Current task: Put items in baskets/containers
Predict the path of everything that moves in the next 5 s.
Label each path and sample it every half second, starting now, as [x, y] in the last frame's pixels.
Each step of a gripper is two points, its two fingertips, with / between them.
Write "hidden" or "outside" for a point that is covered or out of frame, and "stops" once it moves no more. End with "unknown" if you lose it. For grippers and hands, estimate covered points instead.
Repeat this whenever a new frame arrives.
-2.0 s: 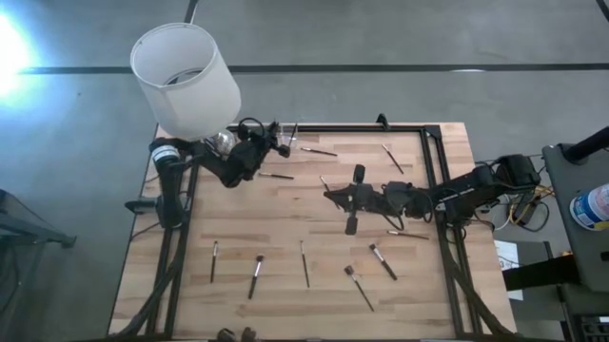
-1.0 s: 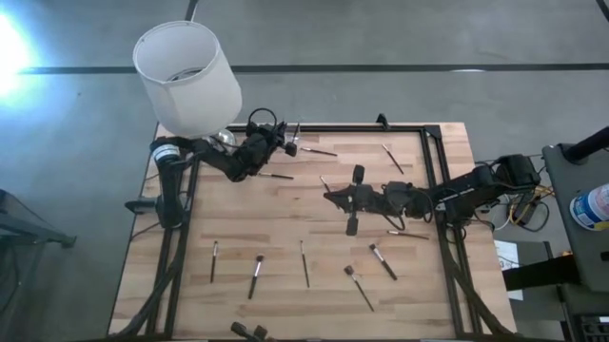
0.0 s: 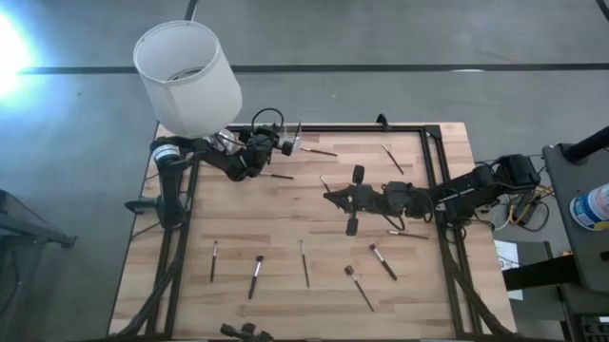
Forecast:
thin black makeup brush: [329, 192] [329, 192] [329, 192] [329, 192] [329, 192] [329, 192] [329, 192] [329, 192] [331, 190] [335, 196] [337, 218]
robot's left gripper: [274, 126]/[275, 126] [274, 128]/[276, 128] [277, 131]/[279, 132] [286, 143]/[288, 144] [289, 184]/[289, 184] [285, 214]/[285, 214] [272, 212]/[272, 212] [271, 213]/[271, 213] [271, 213]/[271, 213] [273, 212]/[273, 212] [290, 216]/[290, 216]
robot's right gripper: [324, 195]/[324, 195] [324, 196]/[324, 196] [324, 196]/[324, 196] [324, 196]/[324, 196] [324, 197]/[324, 197] [328, 197]/[328, 196] [323, 186]/[327, 182] [319, 180]/[323, 177] [319, 176]/[319, 176] [316, 174]/[316, 174] [308, 196]/[308, 196]

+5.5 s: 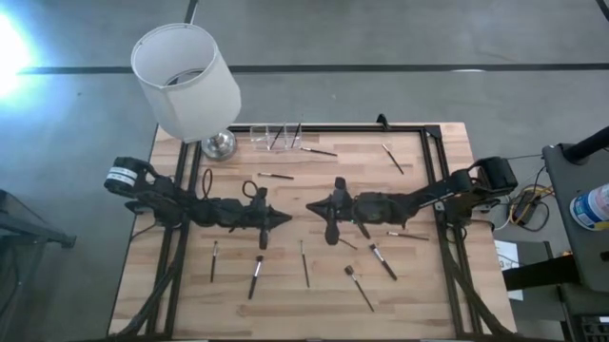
thin black makeup brush: [340, 239] [354, 226] hidden [410, 189] [409, 186] [408, 184] [409, 184] [410, 184] [409, 184] [403, 181] hidden
robot's left gripper: [292, 220]/[292, 220] [287, 228]/[287, 228] [285, 232]/[285, 232] [285, 231]/[285, 231] [285, 231]/[285, 231] [284, 232]/[284, 232] [284, 232]/[284, 232] [284, 232]/[284, 232] [284, 232]/[284, 232] [284, 230]/[284, 230] [281, 222]/[281, 222]
robot's right gripper: [307, 207]/[307, 207] [330, 216]/[330, 216] [367, 217]/[367, 217] [385, 199]/[387, 198] [393, 174]/[398, 170] [393, 171]/[398, 169] [395, 173]/[398, 171] [393, 172]/[395, 170] [392, 173]/[393, 172] [383, 165]/[383, 165] [358, 170]/[358, 170]

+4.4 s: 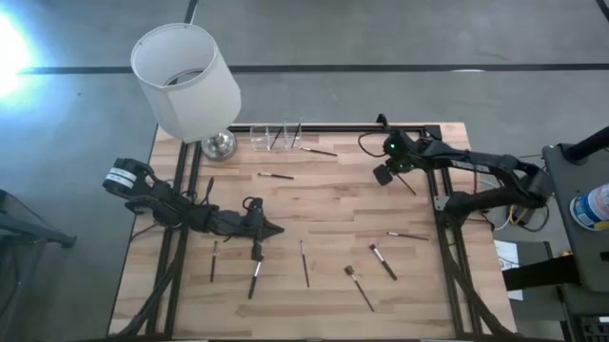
thin black makeup brush: [403, 181] hidden [334, 187] [334, 183] hidden hidden hidden hidden hidden hidden hidden
robot's right gripper: [386, 166]/[386, 166] [362, 168]/[362, 168] [344, 186]/[344, 186] [327, 185]/[329, 181] [317, 189]/[318, 183] [321, 190]/[321, 185] [328, 215]/[325, 205] [326, 215]/[323, 206] [326, 218]/[321, 210] [324, 217]/[323, 214] [318, 213]/[317, 213]

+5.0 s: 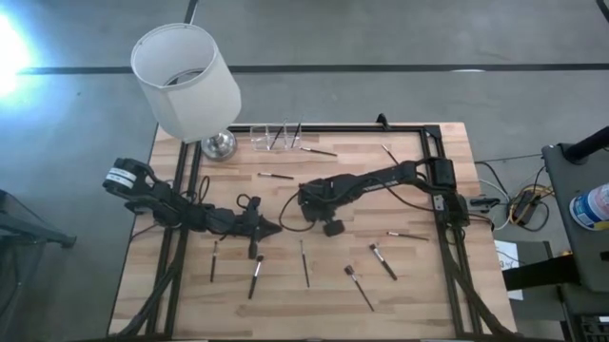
robot's left gripper: [282, 228]/[282, 229] [273, 217]/[273, 217] [274, 216]/[274, 218] [270, 215]/[270, 217] [270, 216]/[270, 218] [270, 217]/[270, 219] [270, 217]/[270, 219] [269, 218]/[269, 218] [279, 211]/[280, 217] [286, 203]/[287, 209] [288, 201]/[290, 207]
robot's right gripper: [318, 213]/[317, 213] [306, 213]/[306, 213] [295, 215]/[295, 215] [297, 215]/[297, 214] [294, 219]/[294, 212] [293, 218]/[293, 215] [289, 214]/[289, 214] [285, 211]/[285, 211] [289, 201]/[289, 201] stops

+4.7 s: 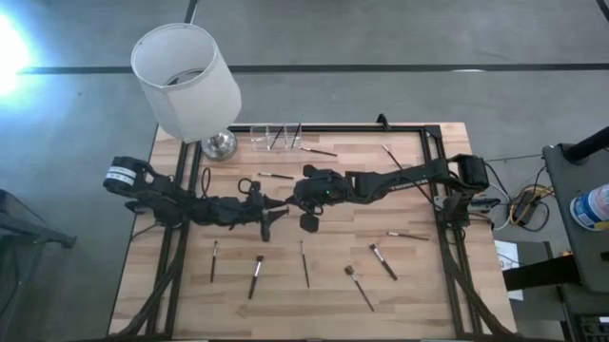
thin black makeup brush: hidden hidden hidden [278, 190] [265, 161] [259, 146] [259, 142] [260, 139] hidden hidden hidden
robot's left gripper: [288, 203]/[289, 209] [291, 202]/[292, 208] [291, 205]/[291, 206] [282, 185]/[282, 186] [265, 154]/[266, 155] [259, 142]/[260, 142] [265, 133]/[265, 133] [262, 126]/[262, 127] [259, 123]/[260, 123] [266, 123]/[267, 124] [271, 123]/[272, 123]
robot's right gripper: [287, 201]/[287, 201] [286, 203]/[286, 203] [285, 204]/[285, 203] [298, 196]/[298, 193] [317, 192]/[317, 191] stops

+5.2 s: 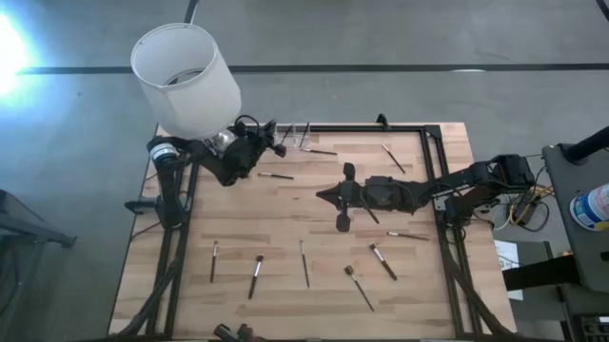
robot's left gripper: [274, 122]/[274, 122] [269, 122]/[269, 123] [264, 123]/[270, 125] [262, 122]/[268, 125] [266, 130]/[270, 133] [276, 164]/[276, 164] [272, 196]/[272, 196] [264, 204]/[264, 204] stops
robot's right gripper: [317, 194]/[317, 194] [317, 194]/[317, 194] [317, 194]/[317, 194] [317, 194]/[317, 194] [317, 194]/[317, 194] [317, 194]/[317, 194] [321, 200]/[321, 199] [312, 200]/[313, 193] [361, 183]/[368, 174] [376, 156]/[385, 151] [381, 156]/[389, 151]

